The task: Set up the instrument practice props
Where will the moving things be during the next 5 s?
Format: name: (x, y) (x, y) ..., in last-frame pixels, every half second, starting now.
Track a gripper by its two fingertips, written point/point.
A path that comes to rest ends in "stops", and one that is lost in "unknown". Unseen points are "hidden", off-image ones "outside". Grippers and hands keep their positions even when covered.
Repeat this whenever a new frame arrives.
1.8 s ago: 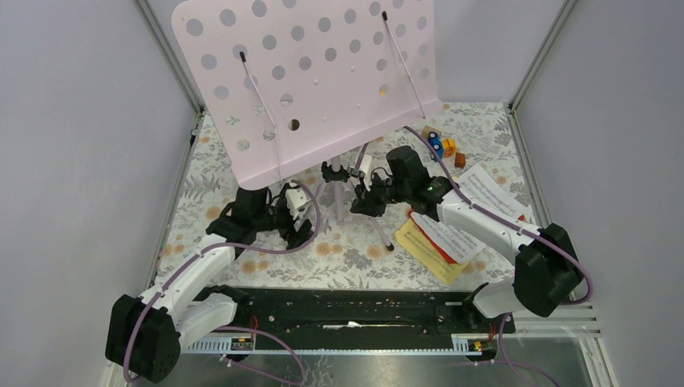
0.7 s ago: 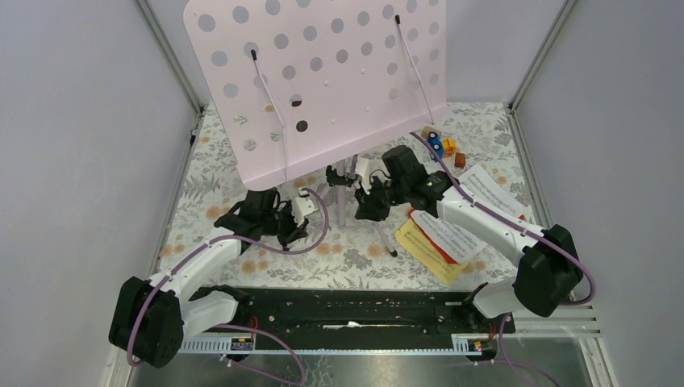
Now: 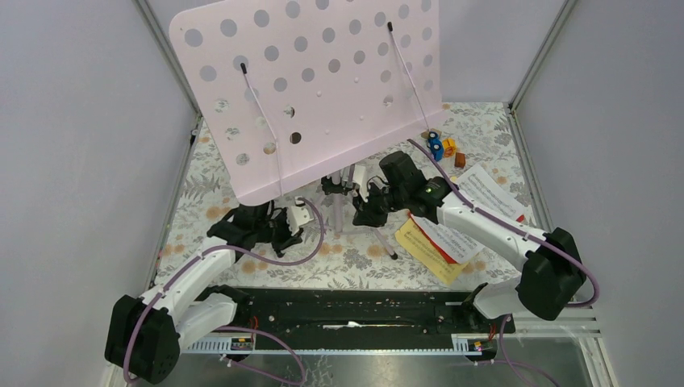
robot's left gripper: (299, 238)/(300, 240) (288, 235)/(294, 257) (289, 178)/(298, 199) (303, 159)/(310, 182) (312, 151)/(315, 173) (316, 160)/(317, 185) (321, 165)/(322, 174) (320, 168)/(320, 171) (301, 166)/(309, 191) (296, 173)/(310, 181) (309, 166)/(315, 157)
robot's right gripper: (356, 222)/(357, 219) (357, 220)/(357, 217) (358, 217)/(358, 214) (355, 208)/(354, 205) stops

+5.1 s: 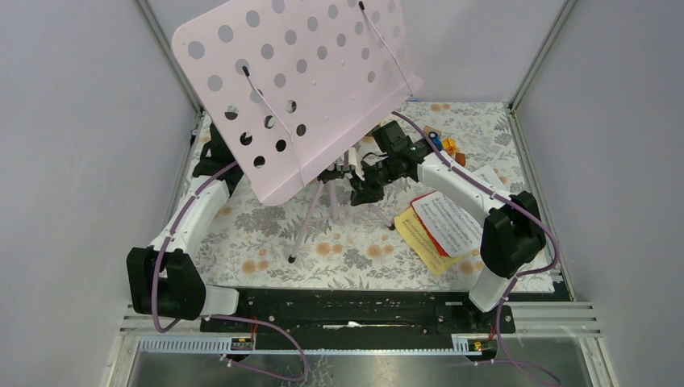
robot's left gripper: (313, 166)/(319, 157) (319, 166)/(322, 161) (317, 171)/(322, 161) (317, 172)/(320, 163) (317, 176)/(321, 166) (319, 175)/(321, 169) (320, 174)/(321, 170) (318, 173)/(319, 172) (316, 170)/(318, 174) (313, 162)/(318, 166) (320, 166)/(321, 167)

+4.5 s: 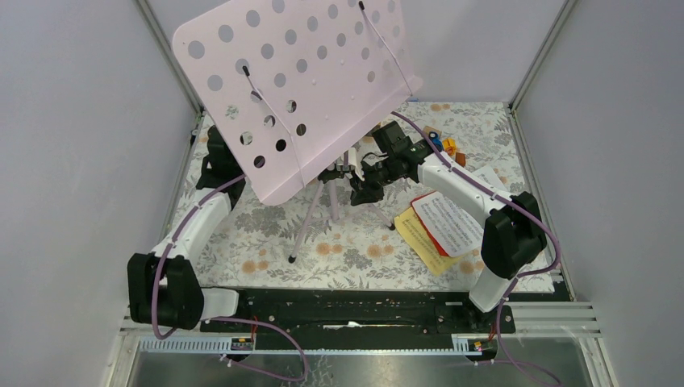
robot's left gripper: (314, 162)/(318, 165) (320, 166)/(321, 167) (320, 167)/(321, 169) (319, 168)/(319, 174) (317, 186)/(317, 192) (314, 159)/(317, 182) (321, 165)/(322, 175) (320, 164)/(320, 174) (318, 163)/(319, 172) (317, 162)/(319, 170) (307, 179)/(309, 186)

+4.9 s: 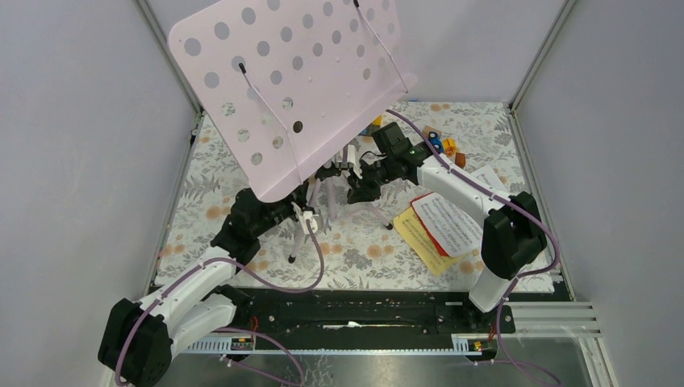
pink perforated music stand: (296, 97) (297, 94) (299, 90) (305, 84) (319, 74) (321, 69) stops
robot's left gripper: (308, 178)/(309, 182) (289, 172)/(301, 201) (292, 197)/(307, 224) (302, 192)/(313, 207) (306, 182)/(310, 187) (295, 169)/(309, 181) (290, 162)/(307, 178) (287, 162)/(305, 177) (273, 162)/(297, 183) (307, 214)/(317, 245) (351, 237)/(348, 270)
robot's right gripper: (348, 203)/(348, 200) (348, 202)/(348, 199) (347, 196)/(348, 193) (347, 191)/(349, 188) (349, 183)/(351, 181) (345, 190)/(350, 183) (343, 202)/(353, 187) (374, 200)/(387, 183) (443, 193)/(464, 183) (494, 200)/(517, 199) (507, 208)/(529, 210)

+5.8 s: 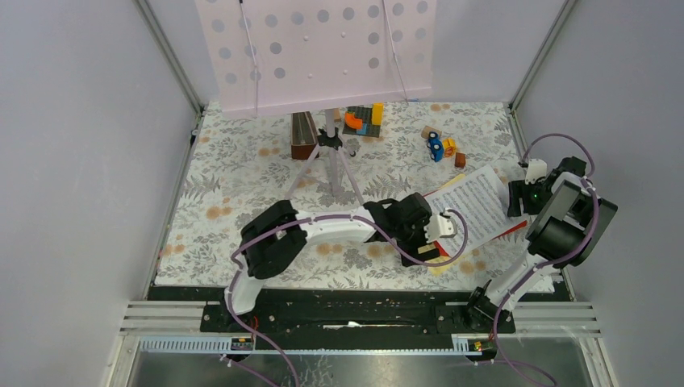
white sheet music: (469, 211) (467, 210) (464, 210) (463, 211) (466, 219) (462, 228) stops
robot's left gripper: (416, 236)/(421, 263) (423, 235)/(430, 260) (424, 233)/(430, 258) (416, 223)/(423, 250) (425, 209)/(433, 237) (423, 220)/(433, 245) (424, 220)/(434, 244) (424, 220)/(434, 244) (422, 220)/(433, 245) (427, 193)/(437, 222) (433, 159)/(445, 187)
robot's right gripper: (509, 214)/(528, 212) (507, 213)/(522, 211) (514, 210)/(514, 210) (514, 205)/(514, 205) (518, 209)/(518, 209) (510, 218)/(510, 218) (504, 223)/(506, 222) (503, 226)/(505, 226) (513, 211)/(513, 211) (510, 199)/(510, 199) (495, 189)/(495, 189)

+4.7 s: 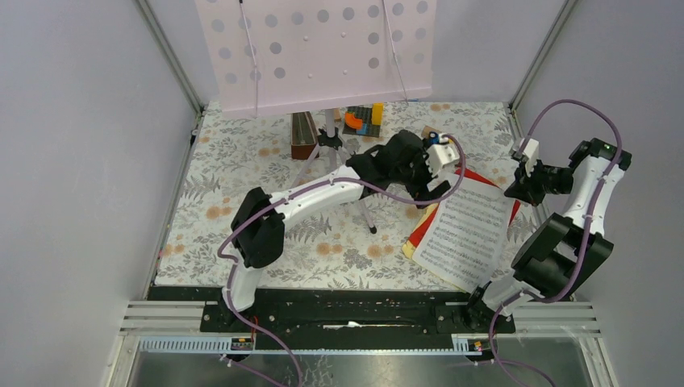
white sheet music: (464, 231) (459, 228) (458, 229) (457, 230) (457, 214) (449, 208) (432, 197) (423, 191) (419, 186) (416, 178) (402, 165)
robot's left gripper: (428, 172)/(440, 200) (428, 169)/(438, 195) (432, 180)/(436, 193) (434, 188)/(434, 188) (432, 183)/(432, 183) (422, 183)/(422, 183) (405, 168)/(410, 184) (372, 147)/(385, 178) (380, 157)/(390, 183) (387, 191)/(387, 191) (373, 181)/(373, 181)
robot's right gripper: (505, 193)/(505, 193) (493, 187)/(493, 187) (492, 190)/(492, 190) (492, 189)/(493, 189) (485, 193)/(498, 173) (477, 188)/(479, 182) (454, 189)/(454, 189) (447, 185)/(447, 185) (445, 182)/(445, 182) (446, 172)/(446, 172) (445, 161)/(458, 146)

